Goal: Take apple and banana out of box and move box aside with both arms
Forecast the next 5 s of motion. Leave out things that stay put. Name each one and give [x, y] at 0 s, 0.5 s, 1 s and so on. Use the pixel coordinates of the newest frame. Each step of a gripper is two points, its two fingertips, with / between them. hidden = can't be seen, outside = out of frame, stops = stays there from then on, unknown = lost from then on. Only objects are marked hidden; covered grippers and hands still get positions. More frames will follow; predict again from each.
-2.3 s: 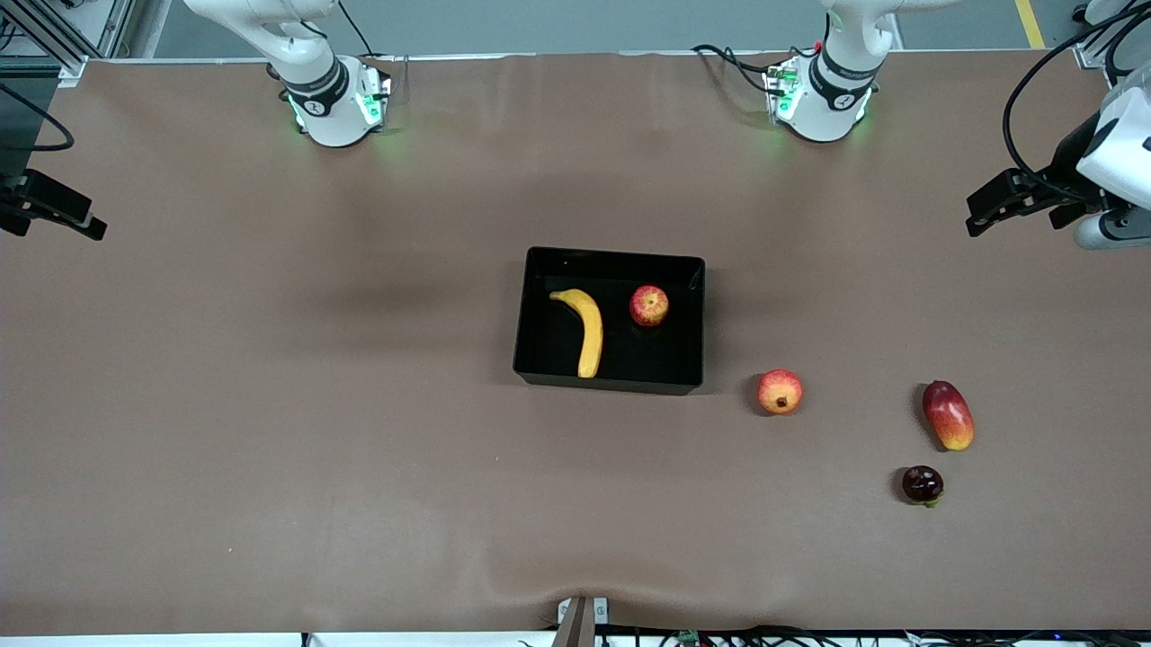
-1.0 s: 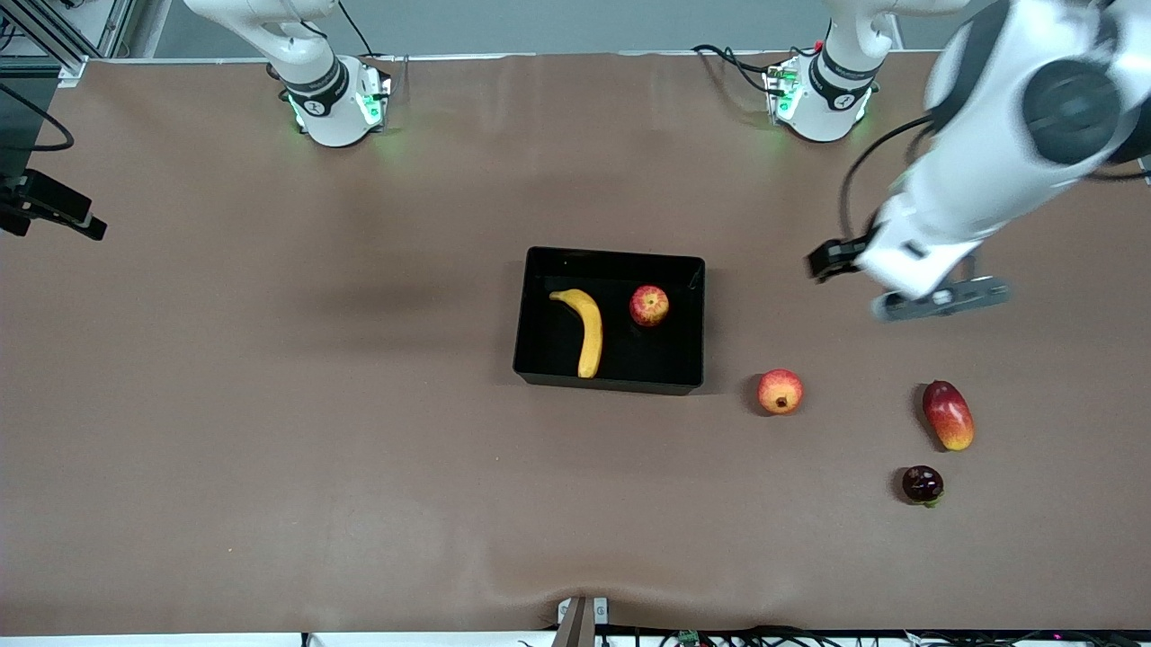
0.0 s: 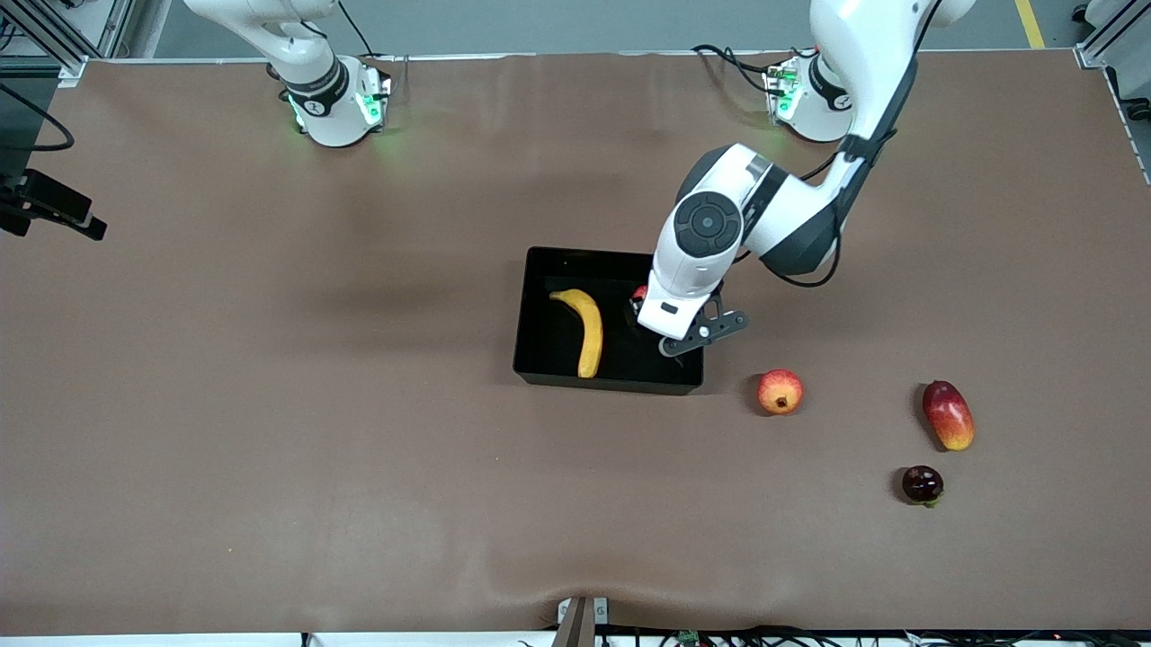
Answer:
red apple: [649, 306] hidden hidden hidden hidden [707, 323] [810, 350] [849, 390] [851, 421] [851, 435] [849, 442]
robot's left gripper: [643, 318]/[691, 300] [629, 315]/[674, 298] [621, 316]/[664, 299] [622, 316]/[663, 300] [628, 316]/[661, 303] [676, 321]/[714, 306] [790, 359]/[831, 348] [835, 399]/[874, 390] [835, 429]/[872, 422] [837, 442]/[872, 436] [832, 451]/[879, 443]
robot's right gripper: [31, 230]/[102, 233] [31, 230]/[102, 233] [31, 230]/[102, 233] [31, 230]/[102, 233] [31, 230]/[102, 233] [57, 238]/[125, 239] [108, 265]/[174, 261] [123, 295]/[190, 289] [150, 344]/[219, 336] [158, 359]/[226, 350] [249, 382]/[313, 369]

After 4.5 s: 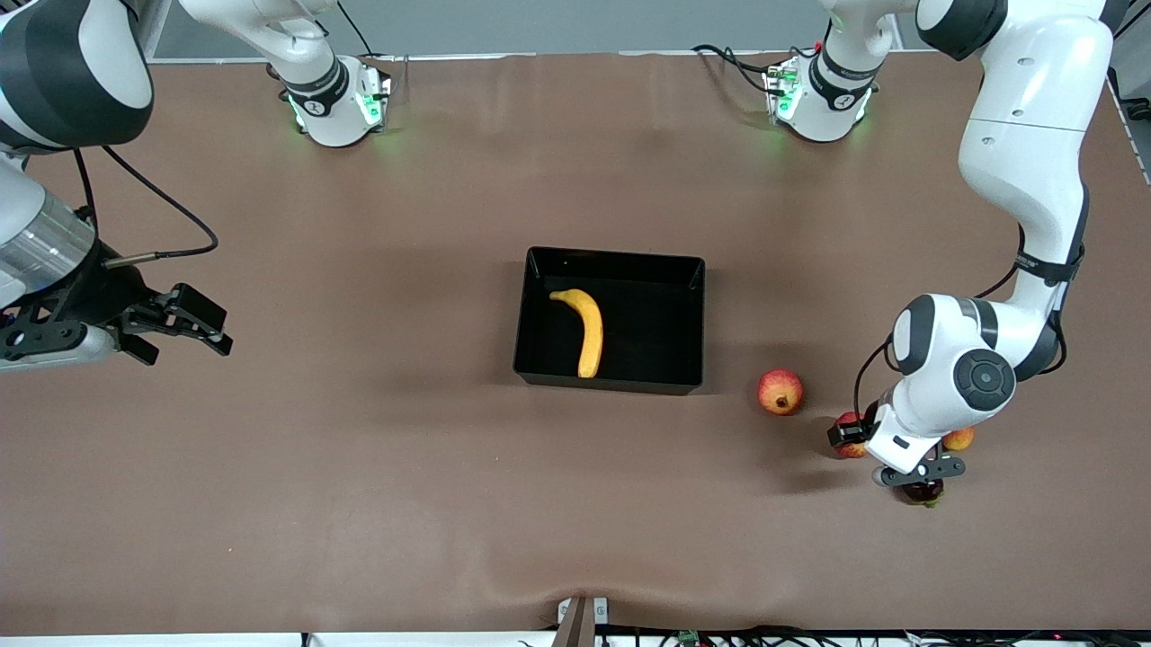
yellow banana: [583, 329] [583, 329] [583, 329] [583, 329] [583, 329] [583, 329] [582, 331] [582, 339] [607, 346] [684, 355] [789, 374]
robot's left gripper: [837, 442]/[872, 436] [832, 451]/[879, 443] [779, 429]/[832, 425] [636, 365]/[688, 363] [583, 327]/[632, 327] [571, 325]/[616, 326] [582, 329]/[600, 329] [578, 337]/[596, 337] [599, 345]/[619, 344] [681, 348]/[703, 345] [798, 372]/[821, 369]
robot's right gripper: [158, 359]/[226, 350] [249, 382]/[313, 369] [275, 392]/[336, 379] [295, 395]/[354, 383] [280, 384]/[337, 374] [283, 379]/[340, 368] [302, 374]/[357, 364] [338, 377]/[388, 369] [401, 361]/[451, 353] [454, 353]/[503, 340] [497, 357]/[542, 343]

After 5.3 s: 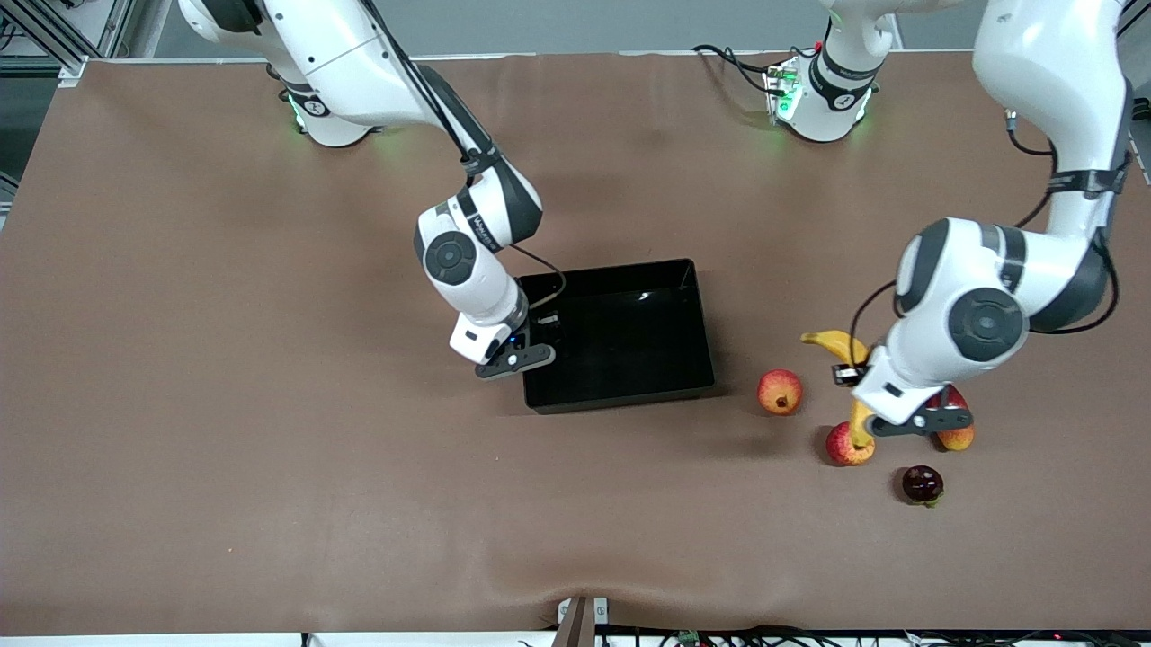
yellow banana: [849, 385] [860, 391] [870, 398] [881, 404] stops
black box: [615, 336] [540, 352] [465, 367] [390, 383] [275, 372] [250, 375] stops
robot's left gripper: [848, 381]/[870, 378] [876, 396]/[895, 393] [881, 402]/[899, 398] [879, 403]/[896, 398] [880, 404]/[900, 400] [878, 418]/[926, 407] [916, 421]/[972, 410] [958, 400]/[1024, 386] [971, 365]/[1043, 350] [970, 307]/[1048, 293] [959, 266]/[1039, 260]
robot's right gripper: [519, 355]/[554, 344] [531, 358]/[533, 358] [451, 389]/[453, 388] [299, 404]/[301, 403] [179, 382]/[181, 381] [163, 380]/[165, 380] [160, 384]/[175, 384] [104, 402]/[156, 395] [120, 358]/[180, 359] [113, 304]/[176, 307] [109, 278]/[175, 282]

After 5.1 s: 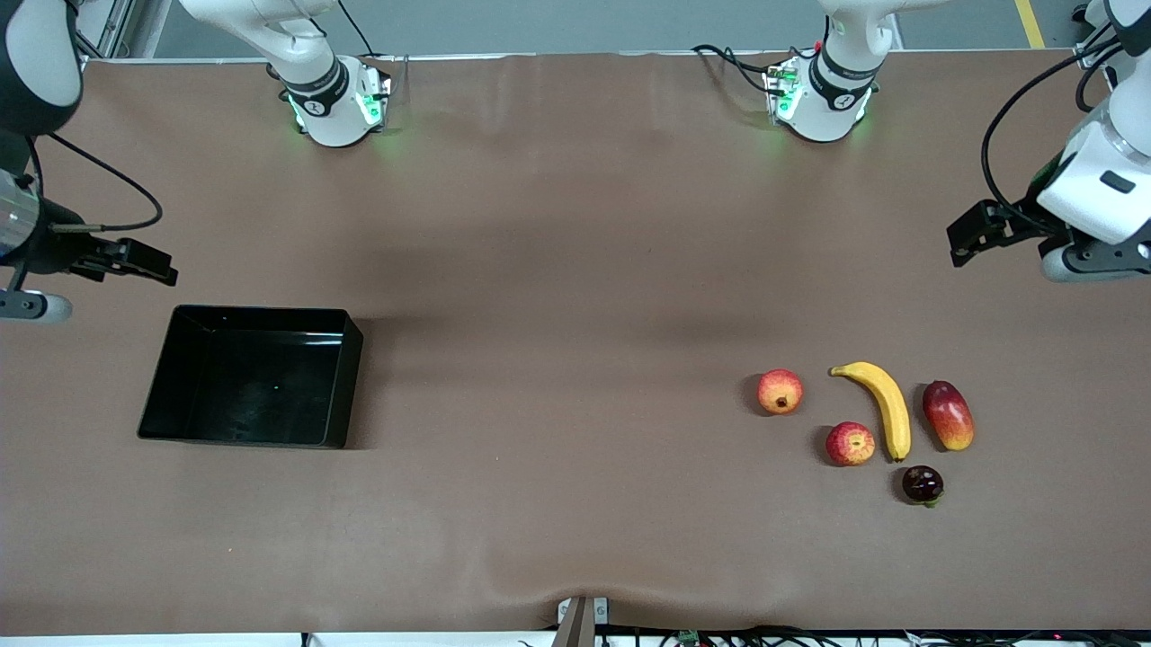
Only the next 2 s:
robot's left gripper: [956, 261]/[1036, 255] [938, 229]/[1019, 225] [935, 223]/[1014, 220] stops
robot's right gripper: [106, 274]/[172, 278] [83, 234]/[153, 237] stops

